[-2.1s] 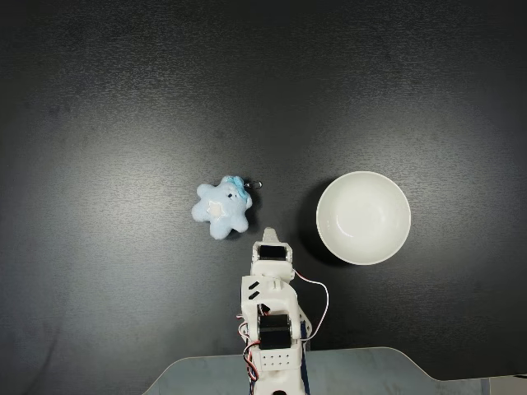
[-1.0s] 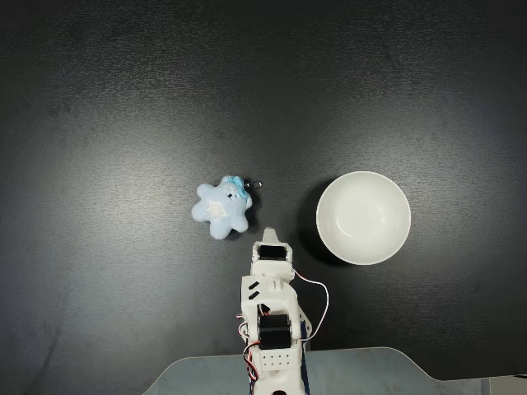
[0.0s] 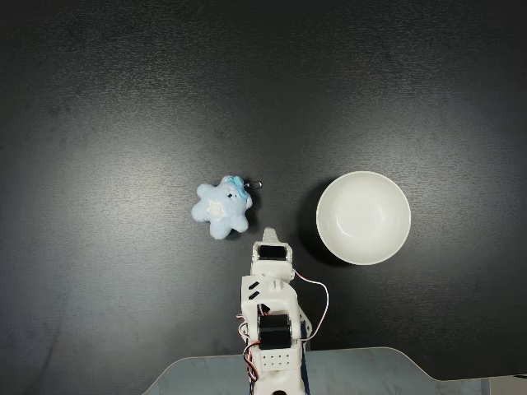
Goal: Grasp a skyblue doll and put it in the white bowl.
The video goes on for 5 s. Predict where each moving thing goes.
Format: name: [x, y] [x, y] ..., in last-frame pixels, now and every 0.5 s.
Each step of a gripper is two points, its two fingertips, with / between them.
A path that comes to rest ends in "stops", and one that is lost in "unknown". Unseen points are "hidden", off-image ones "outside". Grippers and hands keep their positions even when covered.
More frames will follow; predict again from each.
white robot gripper: [269, 229]/[270, 231] [269, 229]/[270, 231] [270, 226]/[270, 229] [269, 216]/[269, 220] [262, 210]/[263, 213] [242, 214]/[244, 217] [222, 213]/[226, 216] [212, 206]/[226, 214] [191, 196]/[229, 213] [185, 192]/[232, 213] [194, 194]/[235, 214]

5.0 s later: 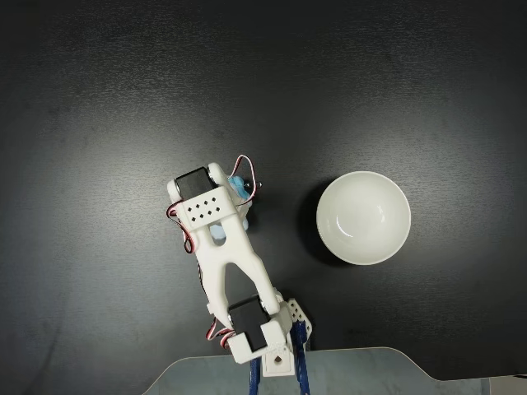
sky blue star-shaped plush doll: [222, 207] [222, 207] [222, 207] [223, 206] [228, 194] [235, 193] [236, 184] [322, 204] [379, 219] [377, 223] [378, 236]
white bowl: [363, 218] [363, 218] [363, 218] [363, 218] [363, 218] [363, 218] [363, 218] [378, 228] [388, 235] stops
white robot gripper: [194, 194]/[235, 214] [198, 196]/[236, 214] [198, 197]/[236, 211] [207, 199]/[235, 210] [223, 195]/[238, 200] [231, 194]/[244, 199] [230, 183]/[244, 188] [323, 203]/[330, 215] [384, 218]/[386, 234] [382, 221]/[383, 237] [385, 233]/[384, 250]

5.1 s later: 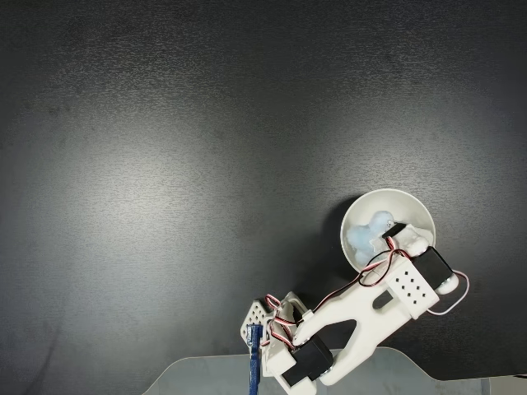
sky blue star-shaped plush doll: [379, 239] [381, 234] [384, 227] stops
white robot gripper: [386, 236]/[385, 253] [393, 221]/[385, 253] [401, 202]/[385, 254] [411, 200]/[389, 256] [390, 159]/[366, 235] [299, 189]/[296, 235] [282, 186]/[282, 218] [274, 186]/[274, 206] [267, 218]/[268, 226] [274, 226]/[274, 230] [274, 227]/[274, 231]

